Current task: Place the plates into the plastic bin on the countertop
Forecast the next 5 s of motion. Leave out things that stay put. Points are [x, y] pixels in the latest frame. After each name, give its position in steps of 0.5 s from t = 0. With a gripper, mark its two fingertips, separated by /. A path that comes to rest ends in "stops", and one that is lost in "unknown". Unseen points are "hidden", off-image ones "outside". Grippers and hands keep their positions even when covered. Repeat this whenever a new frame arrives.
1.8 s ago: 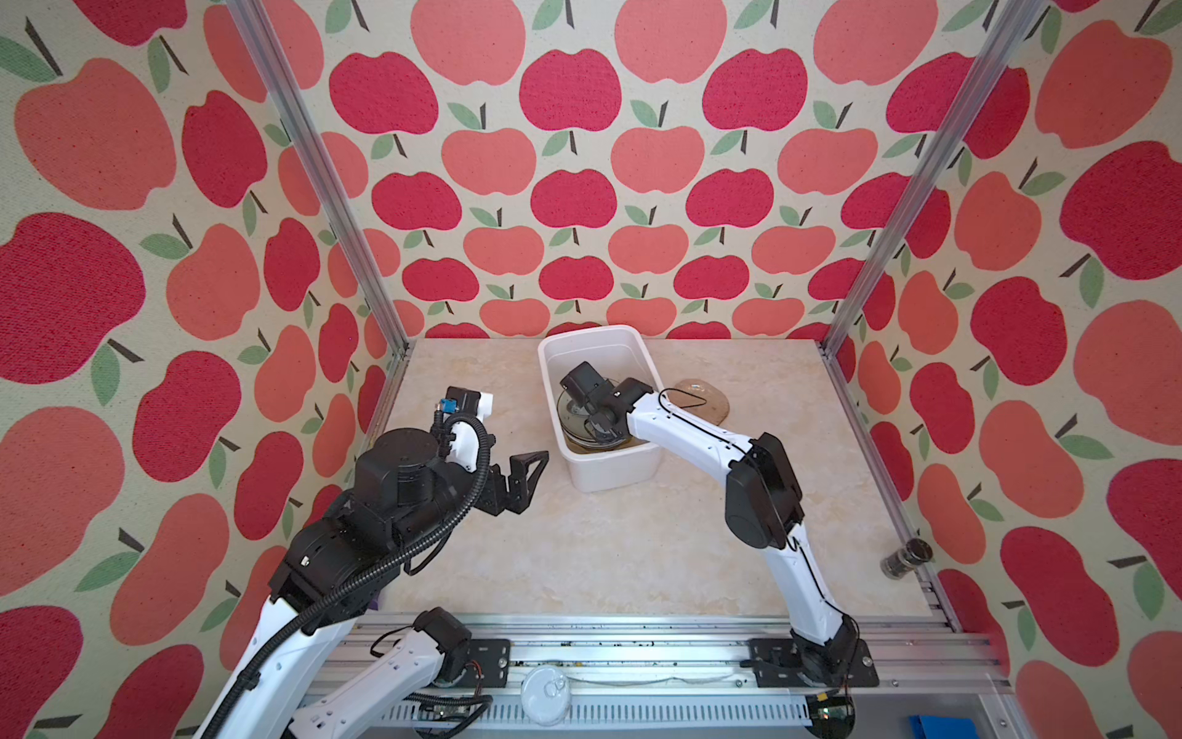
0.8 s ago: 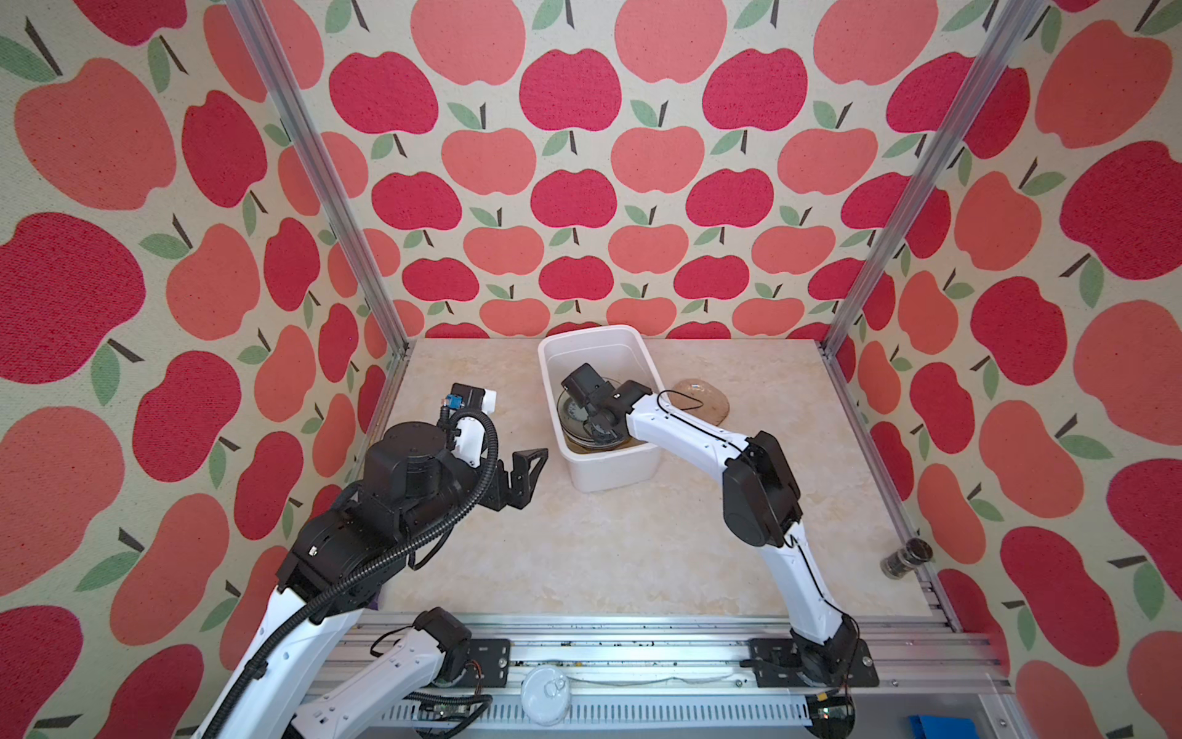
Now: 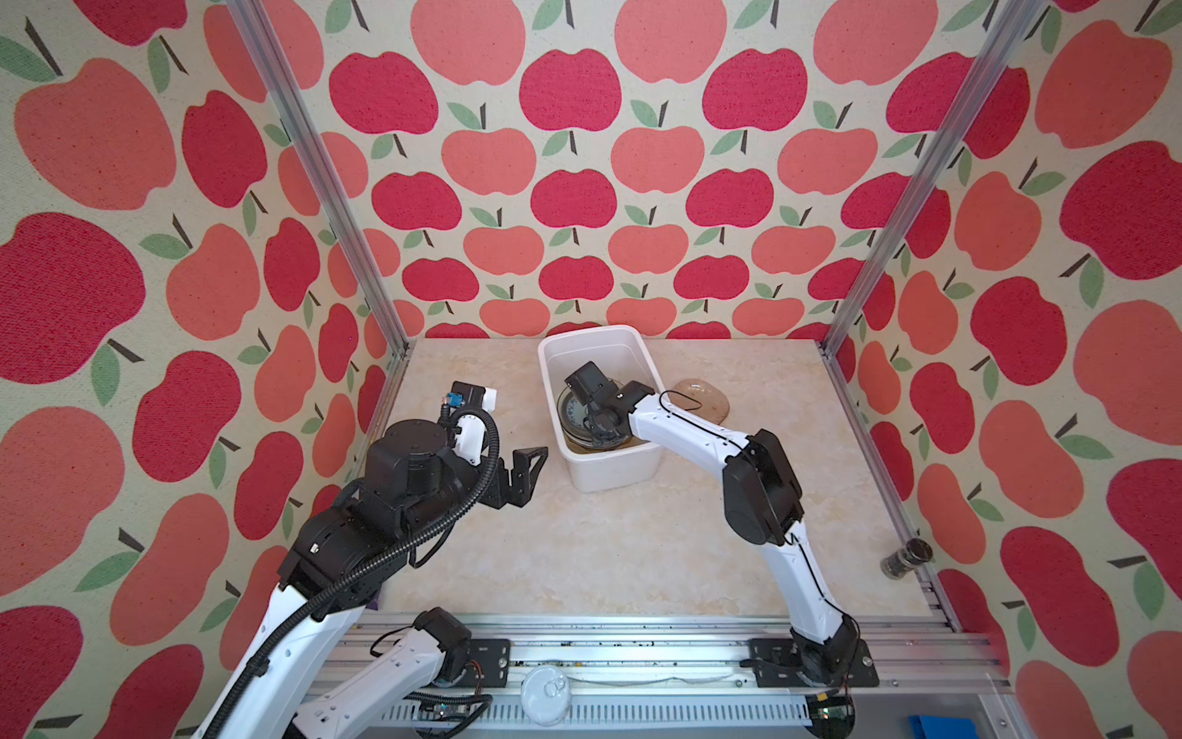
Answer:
left gripper: [549, 449]/[528, 438] [547, 447]/[526, 436] [543, 445]/[523, 434] [540, 445]/[520, 434] [540, 444]/[520, 433] [541, 443]/[521, 432] [541, 442]/[521, 430] [541, 442]/[521, 430] [539, 440]/[519, 429] [539, 434]/[519, 423] [574, 418]/[556, 408]
right gripper: [602, 438]/[609, 432] [604, 432]/[613, 429] [602, 427]/[617, 423] [602, 431]/[617, 427] [602, 432]/[617, 429] [602, 432]/[617, 429] [600, 432]/[619, 429] [602, 432]/[622, 429] [608, 418]/[628, 414] [608, 399]/[626, 394] [693, 336]/[706, 329]

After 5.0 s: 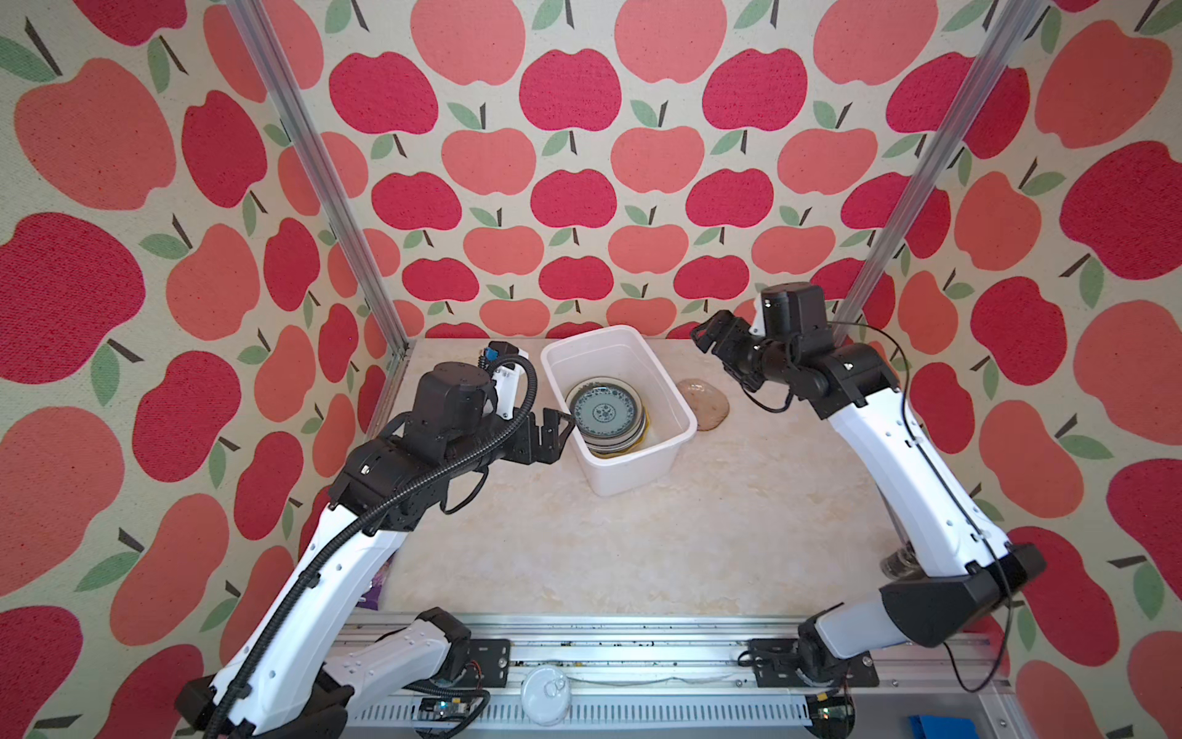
translucent brown plate: [698, 405] [698, 405] [698, 405] [698, 405] [707, 399] [728, 384] [750, 369] [685, 368] [639, 370] [615, 382] [609, 401]
left gripper: [574, 418]/[556, 408] [638, 413]/[625, 399] [679, 407]/[669, 391] [685, 401]/[674, 385] [682, 400]/[670, 384] [668, 401]/[654, 387] [654, 403]/[639, 390] [591, 422]/[574, 413] [562, 427]/[543, 419] stops
right gripper: [693, 336]/[706, 329] [725, 404]/[721, 388] [739, 441]/[727, 421] [726, 430]/[720, 417] [727, 418]/[726, 410] [750, 405]/[750, 397] [772, 392]/[774, 384] [710, 392]/[712, 384] [657, 393]/[659, 385] [626, 404]/[629, 397] [621, 425]/[627, 419]

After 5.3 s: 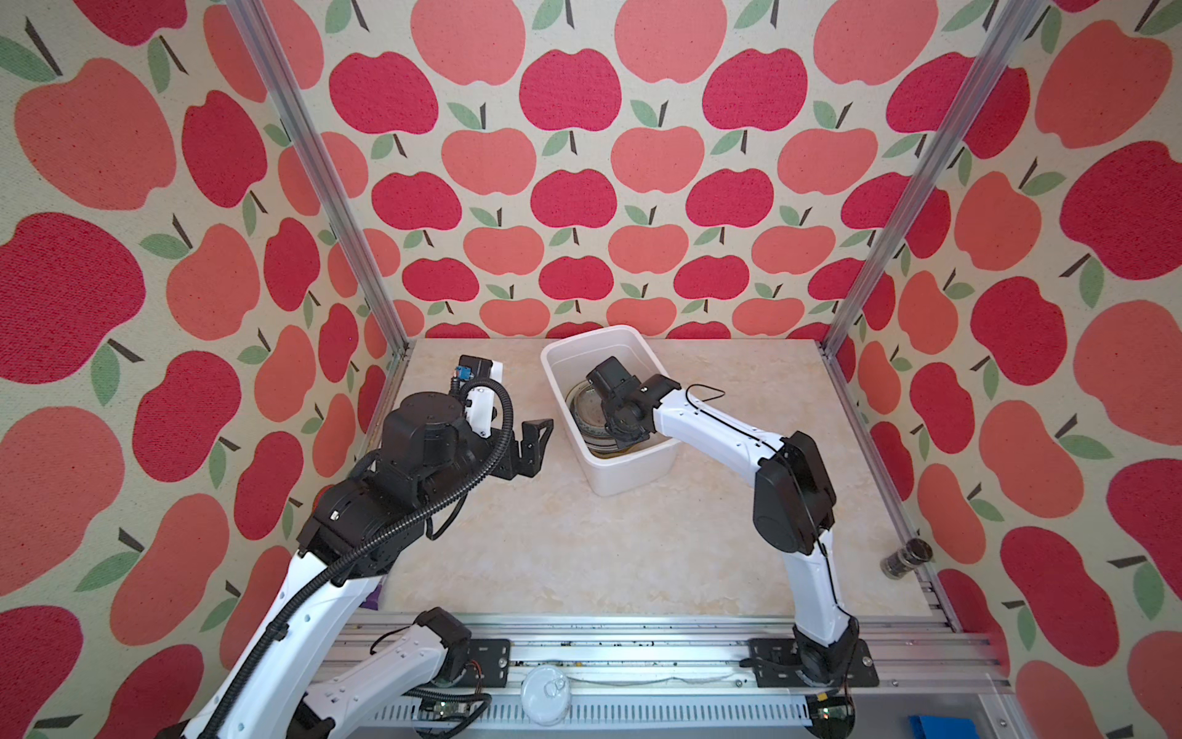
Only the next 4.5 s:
left gripper: [554, 421]/[536, 414] [552, 419]/[534, 412] [550, 418]/[532, 410] [552, 416]/[534, 408] [537, 391]/[519, 385] [513, 402]/[496, 392] [477, 466]/[463, 444] [479, 475]/[469, 452] [491, 471]/[484, 448] [491, 466]/[482, 442]
right gripper: [619, 432]/[626, 427] [617, 438]/[624, 432] [615, 438]/[628, 432] [615, 430]/[632, 425] [633, 379]/[643, 364] [677, 382]/[681, 360] [758, 467]/[760, 443] [763, 481]/[764, 455] [750, 476]/[750, 448] [750, 467]/[750, 440]

